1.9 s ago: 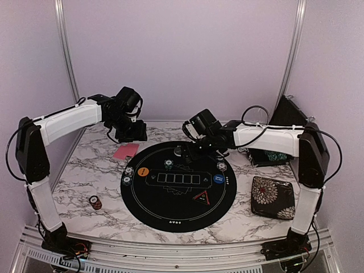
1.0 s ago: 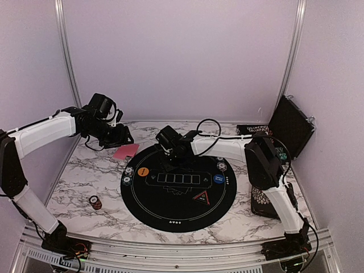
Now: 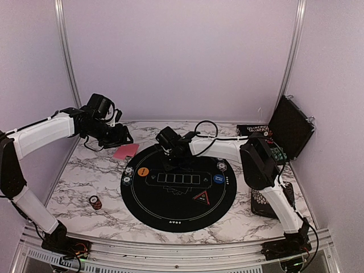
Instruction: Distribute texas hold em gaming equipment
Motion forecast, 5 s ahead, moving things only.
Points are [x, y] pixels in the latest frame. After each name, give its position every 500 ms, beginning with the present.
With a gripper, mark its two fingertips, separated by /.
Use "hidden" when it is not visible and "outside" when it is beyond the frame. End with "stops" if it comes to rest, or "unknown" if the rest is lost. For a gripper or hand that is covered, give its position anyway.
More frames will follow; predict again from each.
right gripper: [168, 170]/[167, 162] [167, 169]/[167, 161] [167, 169]/[167, 161] [170, 168]/[169, 161] [176, 167]/[175, 160] [182, 167]/[181, 159] [188, 164]/[186, 157] [194, 160]/[192, 153] [200, 156]/[197, 149] stops

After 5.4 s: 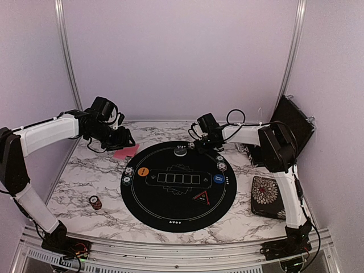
left gripper: [131, 147]/[135, 144] [131, 147]/[136, 144] [131, 146]/[136, 144] [131, 146]/[136, 143] [132, 146]/[136, 143] [132, 149]/[136, 146] [129, 151]/[134, 148] [126, 159]/[130, 156] [116, 168]/[121, 165] [101, 181]/[108, 178] [91, 194]/[101, 190]
right gripper: [200, 153]/[197, 146] [200, 153]/[197, 146] [200, 152]/[197, 145] [200, 151]/[197, 144] [200, 152]/[196, 144] [202, 152]/[197, 143] [203, 151]/[197, 143] [203, 152]/[197, 143] [205, 154]/[199, 145] [207, 152]/[200, 143] [206, 148]/[199, 139]

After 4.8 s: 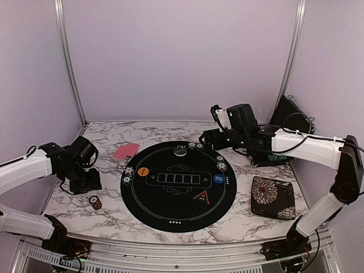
left gripper: [92, 191]/[102, 188] [90, 197]/[101, 193] [89, 201]/[102, 198] stops

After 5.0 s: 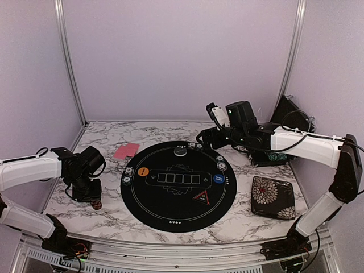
red and black poker chip stack: [94, 200] [102, 197] [118, 191] [135, 186] [150, 186] [163, 190] stops
left gripper: [90, 202]/[100, 198] [97, 199]/[107, 195] [114, 193]/[123, 190] [130, 187]/[140, 184] [145, 188]/[155, 185] [158, 191]/[168, 188] [159, 190]/[170, 187] [159, 184]/[171, 181] [151, 167]/[160, 162] [131, 156]/[136, 152] [122, 153]/[127, 150]
right gripper: [204, 147]/[197, 138] [206, 148]/[199, 139] [210, 149]/[203, 140] [214, 150]/[207, 141] [218, 153]/[211, 144] [222, 157]/[215, 147] [222, 158]/[215, 148] [221, 159]/[214, 149] [214, 166]/[207, 156] [184, 184]/[179, 175] [162, 196]/[157, 186]

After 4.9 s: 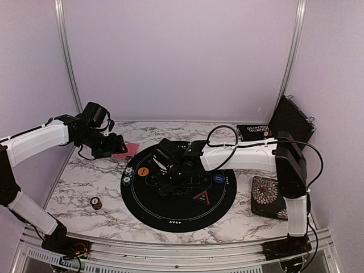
left gripper: [123, 153]/[127, 150] [120, 154]/[125, 151] [120, 155]/[125, 152] [119, 156]/[124, 154] [119, 157]/[124, 154] [119, 157]/[123, 155] [119, 158]/[124, 155] [120, 158]/[124, 155] [120, 158]/[125, 156] stops
right gripper: [162, 196]/[157, 186] [160, 197]/[157, 187] [160, 196]/[158, 187] [160, 196]/[160, 187] [160, 197]/[161, 188] [160, 197]/[161, 188] [163, 194]/[163, 186] [171, 189]/[170, 181] [180, 186]/[178, 178] [189, 187]/[187, 179] [196, 189]/[194, 181]

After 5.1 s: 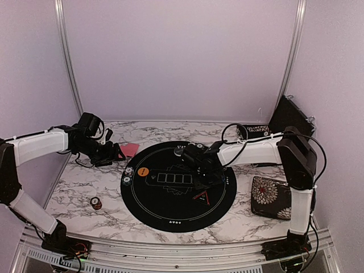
right gripper: [197, 189]/[195, 181] [208, 192]/[205, 184] [216, 191]/[214, 183] [222, 188]/[221, 180] [225, 184]/[224, 176] [225, 181]/[224, 173] [226, 180]/[224, 172] [226, 179]/[224, 171] [226, 179]/[224, 171] [227, 181]/[224, 171] [228, 182]/[224, 171]

